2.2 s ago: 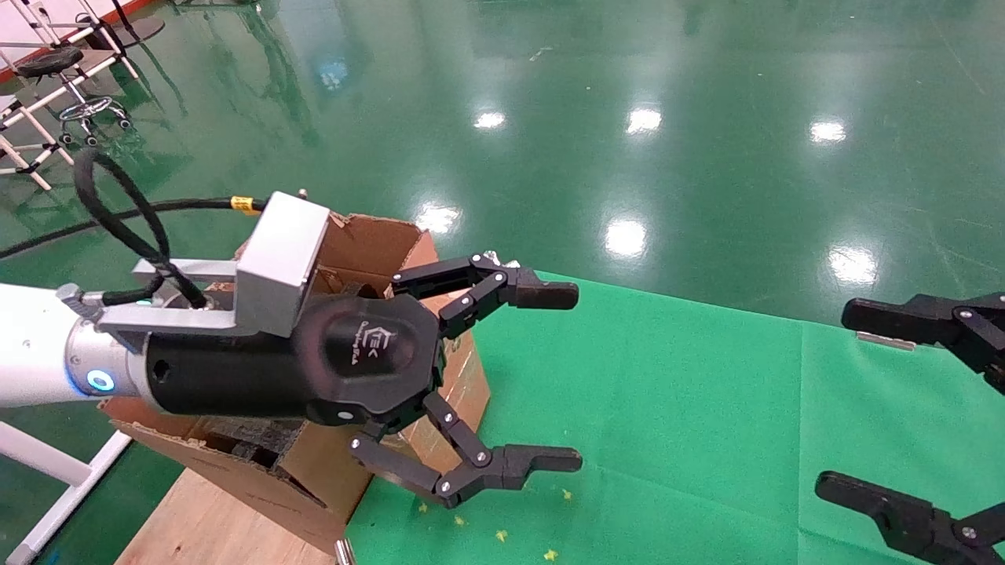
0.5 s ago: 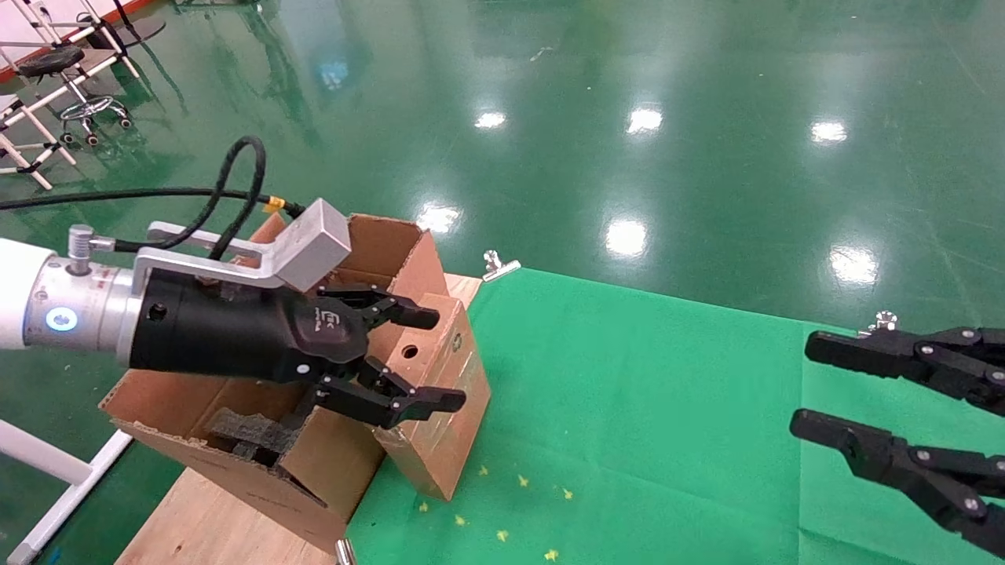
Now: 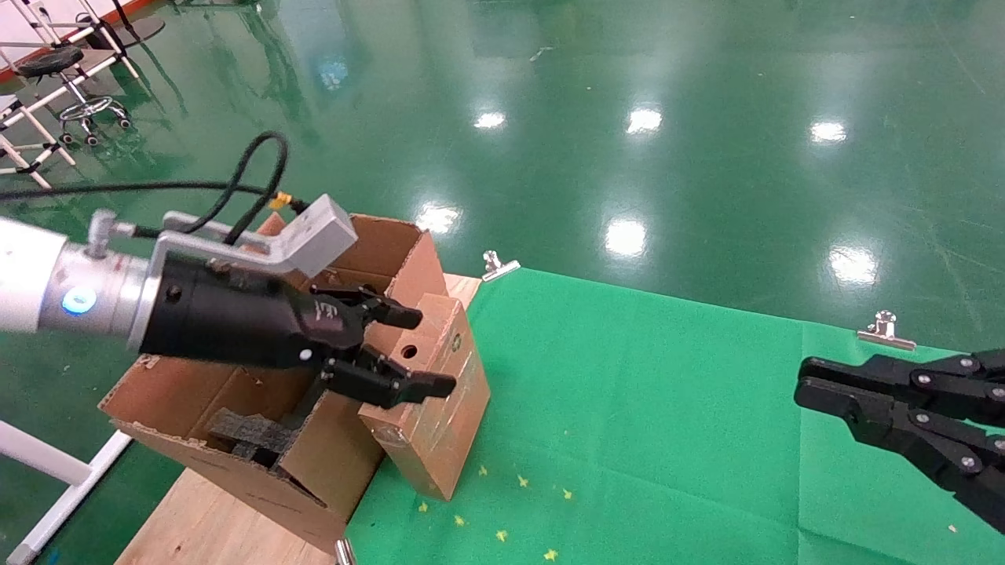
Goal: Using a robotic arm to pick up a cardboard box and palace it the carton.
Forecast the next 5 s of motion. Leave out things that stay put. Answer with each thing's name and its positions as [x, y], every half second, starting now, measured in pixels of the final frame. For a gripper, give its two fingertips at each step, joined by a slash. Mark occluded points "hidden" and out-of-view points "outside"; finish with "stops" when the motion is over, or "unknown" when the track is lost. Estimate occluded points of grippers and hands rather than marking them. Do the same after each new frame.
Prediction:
small cardboard box: [427, 397] [427, 397] [427, 397] [427, 397] [440, 358] [453, 319] [466, 279] [320, 100] [209, 232] [211, 278] [220, 319]
robot's left gripper: [446, 378]/[425, 322] [438, 366]/[405, 328] [435, 393]/[400, 356] [434, 396]/[401, 360] [434, 392]/[408, 364] [434, 383]/[422, 370] [451, 242]/[444, 235] [303, 92]/[297, 88] [207, 184]/[201, 181] [194, 236]/[188, 234] [193, 280]/[188, 278]
robot's right gripper: [952, 443]/[956, 416] [952, 433]/[953, 425] [952, 436]/[954, 422] [956, 461]/[964, 401] [977, 506]/[991, 376] [999, 535]/outside stops

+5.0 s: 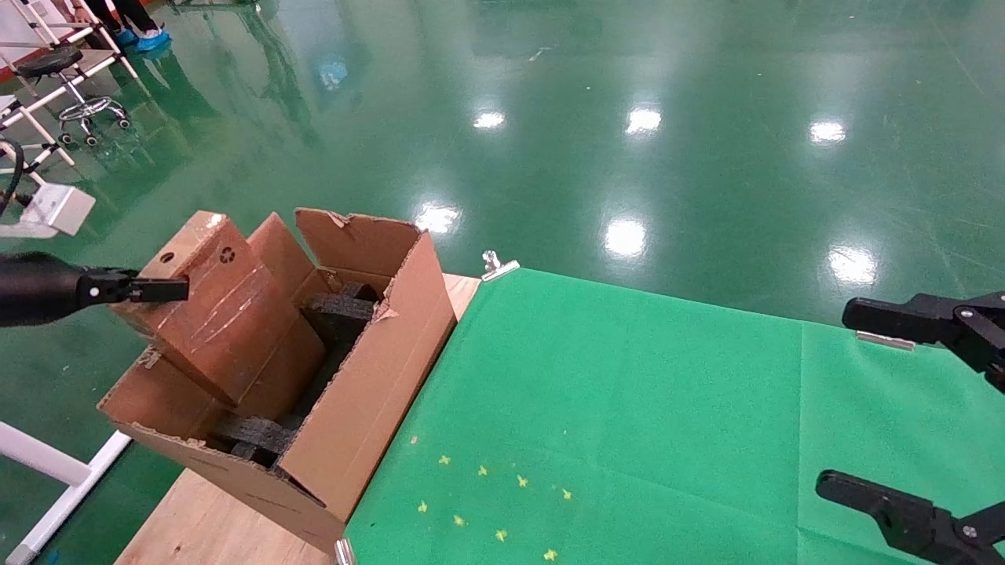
small cardboard box: [220, 319] [231, 341] [242, 351] [250, 359] [251, 360] [271, 366] [273, 369] [273, 369] [291, 394] stops
robot's left gripper: [193, 280]/[188, 278] [209, 313]/[203, 311] [229, 335]/[224, 333] [240, 349]/[235, 348] [238, 351]/[233, 350] [264, 361]/[258, 360] [271, 365]/[265, 363] [276, 363]/[261, 358] [285, 338]/[252, 328] [328, 245]/[290, 235] [398, 183]/[369, 180]

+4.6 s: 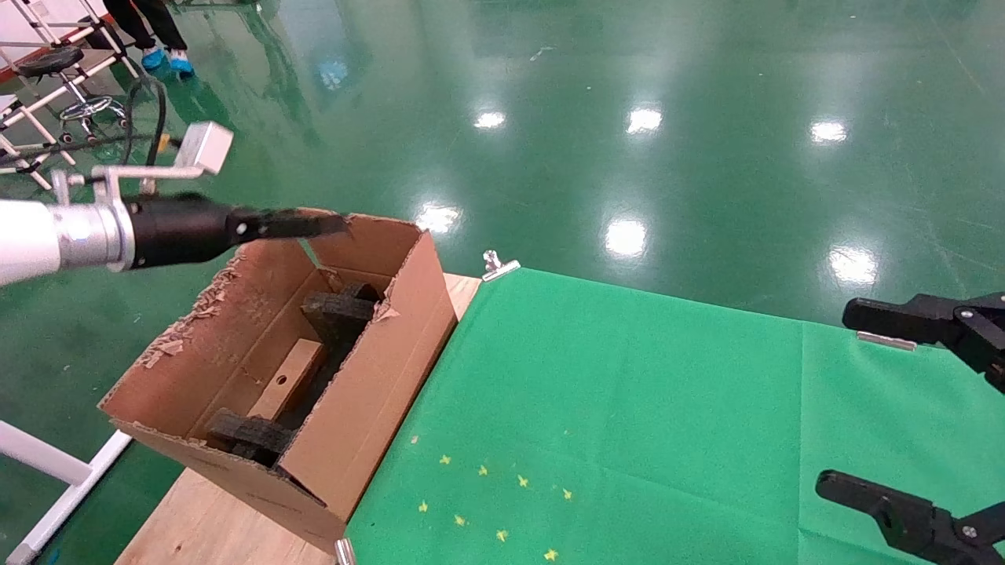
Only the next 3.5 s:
robot's left gripper: [346, 226]/[309, 217] [402, 181]/[374, 178] [426, 191]/[399, 176] [469, 221]/[445, 184] [514, 280]/[496, 213] [557, 388]/[551, 275] [577, 470]/[579, 324] [573, 455]/[574, 315]

